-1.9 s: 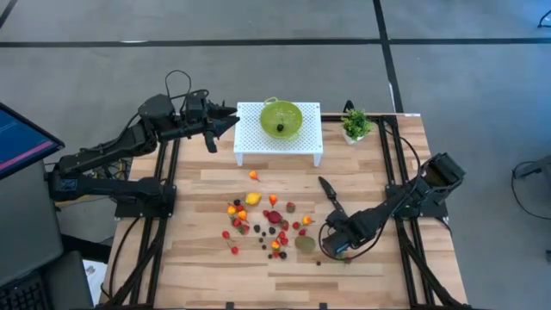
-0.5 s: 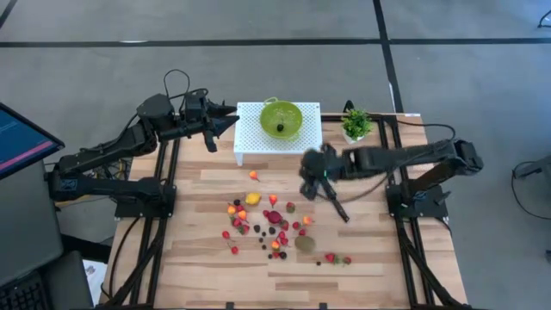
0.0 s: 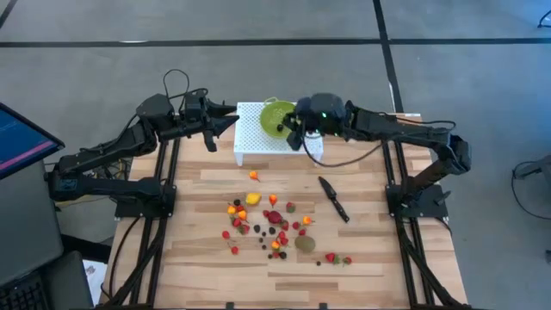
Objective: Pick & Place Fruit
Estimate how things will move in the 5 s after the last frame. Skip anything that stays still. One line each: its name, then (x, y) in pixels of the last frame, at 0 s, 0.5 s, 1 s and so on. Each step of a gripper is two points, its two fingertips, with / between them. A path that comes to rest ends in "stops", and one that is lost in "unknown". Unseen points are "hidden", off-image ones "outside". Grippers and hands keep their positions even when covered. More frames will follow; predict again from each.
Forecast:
robot's right gripper: (282, 121)/(285, 116) (280, 114)/(283, 109) (283, 119)/(287, 114) (282, 117)/(287, 110) (283, 119)/(288, 110) (308, 175)/(310, 167) (308, 216)/(309, 208) (302, 238)/(304, 225) (303, 251)/(308, 236) stops

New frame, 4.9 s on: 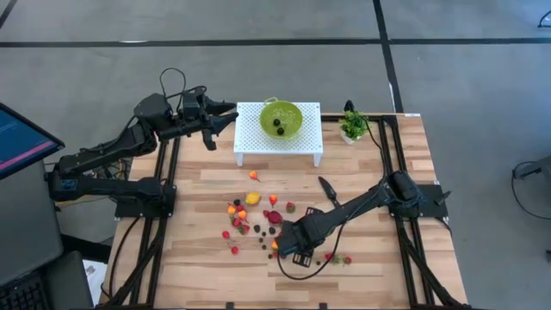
brown kiwi: hidden hidden hidden hidden hidden hidden (285, 159) (284, 116) (284, 115) (285, 124) (285, 125)
robot's right gripper: (304, 247)/(308, 232) (305, 248)/(309, 233) (306, 248)/(309, 234) (307, 247)/(310, 236) (312, 247)/(315, 236) (302, 229)/(304, 217) (275, 161)/(279, 151) (276, 118)/(282, 110) (275, 120)/(281, 112) (275, 118)/(282, 107) (278, 138)/(283, 125)

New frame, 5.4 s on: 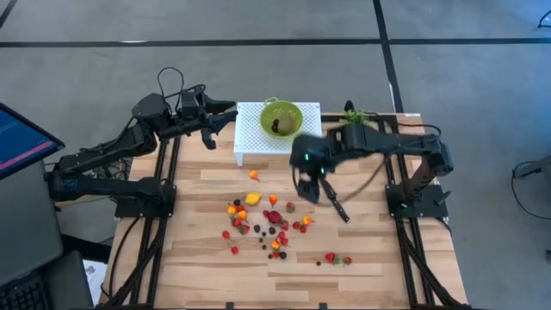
yellow-orange cherry: (307, 220) hidden hidden hidden hidden hidden hidden hidden hidden (282, 141) (281, 116)
red cherry: (296, 226) (296, 226) hidden hidden hidden hidden hidden hidden hidden (269, 140) (271, 113)
robot's right gripper: (298, 190)/(302, 175) (300, 218)/(303, 201) (306, 224)/(306, 208) (309, 227)/(305, 211) (306, 229)/(303, 214) (307, 227)/(304, 214) (306, 225)/(305, 219) (307, 226)/(306, 220) (301, 208)/(300, 201) (278, 144)/(280, 138) (277, 118)/(280, 113)

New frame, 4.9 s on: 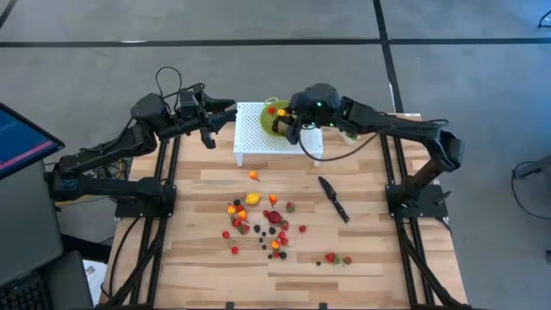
yellow-orange cherry: (282, 113) (278, 127) hidden hidden hidden hidden hidden hidden hidden hidden (267, 164)
red cherry: (271, 110) (268, 126) hidden hidden hidden hidden hidden (298, 219) (298, 219) hidden (298, 219)
robot's right gripper: (277, 117)/(280, 112) (274, 134)/(275, 128) (294, 202)/(294, 195) (307, 219)/(308, 213) (310, 222)/(310, 215) (315, 224)/(315, 212) (310, 225)/(310, 212) (310, 222)/(310, 214) (311, 221)/(311, 215) (304, 211)/(304, 205) (264, 167)/(265, 161)

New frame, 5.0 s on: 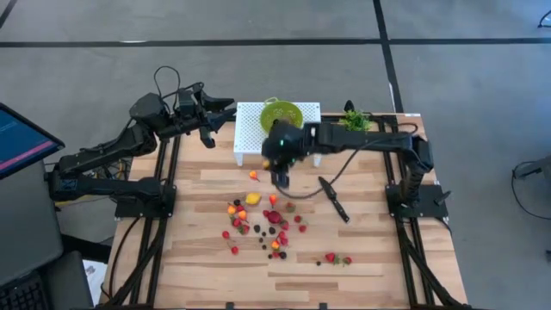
yellow-orange cherry: (267, 164) (269, 125) (276, 107) (284, 103) (286, 103) (284, 109) hidden (282, 114) stops
robot's right gripper: (264, 167)/(265, 161) (264, 127)/(266, 121) (273, 111)/(275, 106) (279, 108)/(282, 103) (281, 108)/(284, 104) (279, 110)/(284, 103) (269, 120)/(273, 111) (280, 168)/(281, 161) (280, 206)/(280, 198) (298, 228)/(299, 221) (302, 237)/(302, 229)

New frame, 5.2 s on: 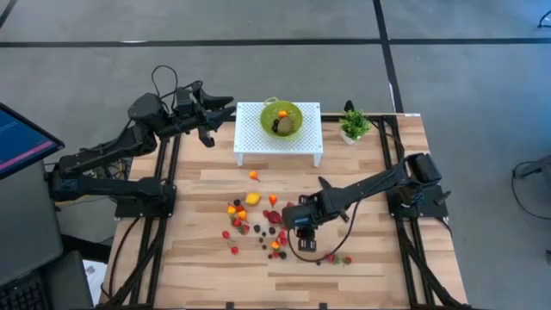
small red strawberry: hidden hidden hidden hidden hidden hidden hidden (268, 179) (270, 131) hidden hidden
robot's right gripper: (298, 236)/(298, 228) (300, 235)/(300, 228) (300, 229)/(300, 222) (301, 228)/(301, 222) (300, 228)/(300, 222) (300, 228)/(300, 223) (288, 222)/(288, 216) (265, 181)/(264, 174) (267, 135)/(268, 128) (284, 113)/(287, 108) (289, 114)/(291, 109)

